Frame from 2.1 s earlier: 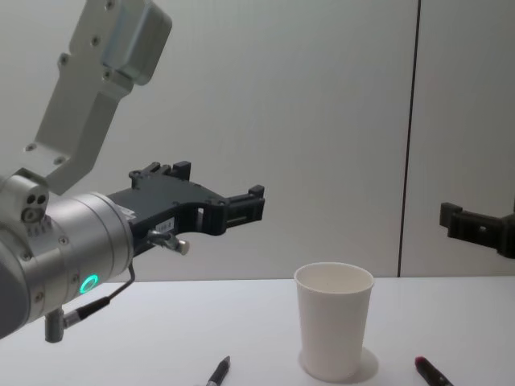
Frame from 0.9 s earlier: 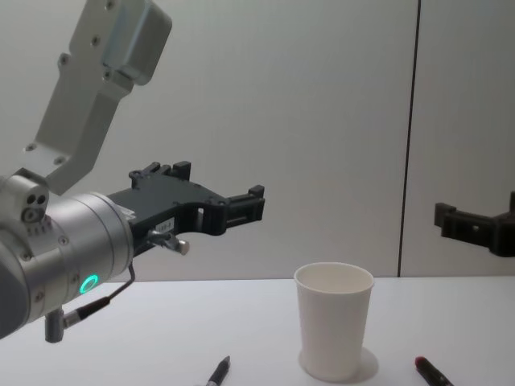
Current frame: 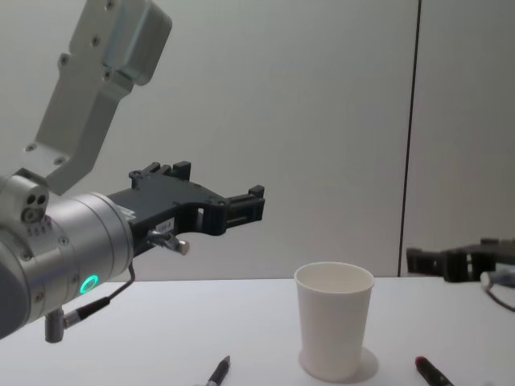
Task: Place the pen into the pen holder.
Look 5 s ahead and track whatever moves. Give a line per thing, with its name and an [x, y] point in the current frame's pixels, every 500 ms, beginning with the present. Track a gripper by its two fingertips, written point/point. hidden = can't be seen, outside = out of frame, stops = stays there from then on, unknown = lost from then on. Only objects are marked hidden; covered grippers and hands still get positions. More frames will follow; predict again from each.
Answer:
black marker with red ends: [436, 376] [436, 376] [436, 376] [436, 376] [436, 376] [426, 378] [430, 366] [436, 319] [430, 251] [407, 196] [375, 202]
right gripper: [412, 258]/[486, 246] [406, 316]/[476, 309] [409, 356]/[478, 349] [417, 371]/[476, 367] [425, 384]/[475, 384] [429, 384]/[446, 384] [414, 361]/[430, 356] [410, 298]/[426, 291] [406, 228]/[423, 220] [385, 172]/[403, 166] [355, 178]/[371, 172]

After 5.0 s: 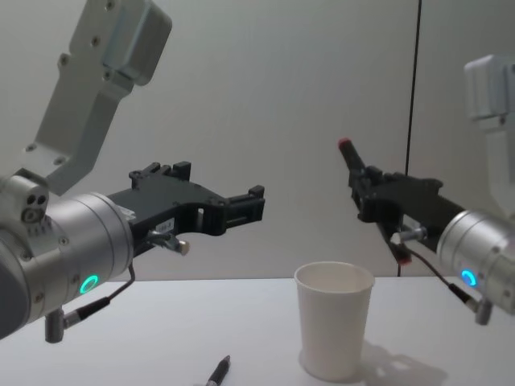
black marker with red ends: [375, 202] [351, 236] [328, 269] [314, 297] stops
left gripper: [183, 166]/[257, 191] [183, 166]/[257, 191] [183, 166]/[257, 191] [183, 166]/[257, 191] [183, 166]/[257, 191] [183, 166]/[257, 191] [183, 166]/[257, 191] [183, 166]/[257, 191] [183, 166]/[257, 191] [185, 191]/[257, 207] [178, 244]/[245, 253]
right gripper: [355, 178]/[371, 172] [332, 185]/[355, 179] [309, 191]/[340, 186] [291, 196]/[334, 188] [289, 190]/[347, 182] [318, 178]/[378, 174] [370, 188]/[435, 187] [422, 199]/[492, 199] [438, 207]/[508, 207] [444, 210]/[513, 210] [446, 210]/[513, 211]

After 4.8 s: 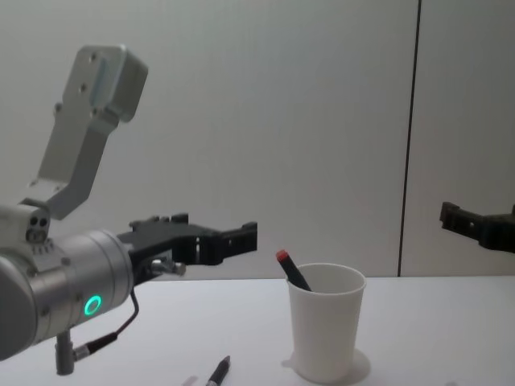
black and silver pen: [216, 376] [216, 376] [216, 376] [216, 376] [216, 376] [216, 376] [216, 376] [217, 376] [206, 359] [192, 337] [178, 315]
left gripper: [182, 219]/[251, 229] [172, 283]/[236, 289] [163, 328]/[226, 335] [164, 355]/[228, 366] [164, 377]/[223, 383] [161, 384]/[219, 384] [164, 384]/[212, 384] [180, 384]/[197, 384] [177, 369]/[186, 370] [168, 347]/[178, 351] [159, 326]/[169, 331]

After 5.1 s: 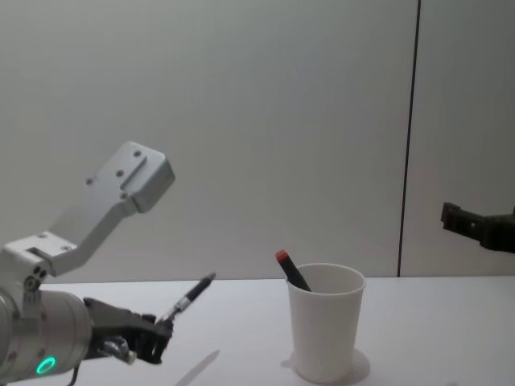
black and silver pen: [175, 310] [179, 250] [211, 187] [249, 131] [273, 90] [289, 60] [297, 45] stops
left gripper: [158, 322]/[167, 327] [162, 264]/[171, 269] [187, 205]/[198, 211] [221, 156]/[235, 163] [244, 119]/[260, 128] [260, 92]/[276, 101] [268, 77]/[285, 87] stops
right gripper: [447, 211]/[513, 211] [447, 211]/[513, 211] [447, 211]/[513, 211] [447, 211]/[513, 211] [443, 207]/[512, 207] [438, 200]/[507, 201] [429, 178]/[495, 179] [430, 132]/[487, 136] [449, 47]/[496, 54] [417, 17]/[457, 22] [371, 3]/[405, 4]

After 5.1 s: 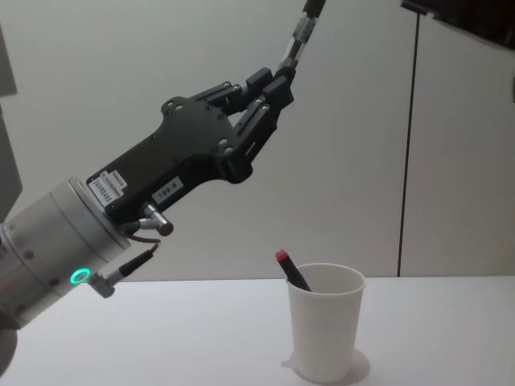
black and silver pen: [299, 42] [299, 42] [299, 42] [298, 35] [298, 28] [306, 22] [332, 26] [379, 61] [398, 108] [380, 154] [351, 220]
left gripper: [270, 74]/[286, 84] [270, 74]/[286, 84] [270, 74]/[286, 84] [269, 73]/[288, 84] [266, 71]/[293, 86] [257, 66]/[309, 93] [249, 64]/[314, 98] stops
right gripper: [362, 0]/[394, 0] [314, 0]/[341, 0] [283, 0]/[314, 0] [290, 0]/[312, 0] [304, 0]/[315, 0] [311, 0]/[323, 0] [334, 0]/[346, 0] [371, 27]/[387, 28] [387, 77]/[403, 79] [370, 126]/[386, 125] [335, 166]/[354, 163]

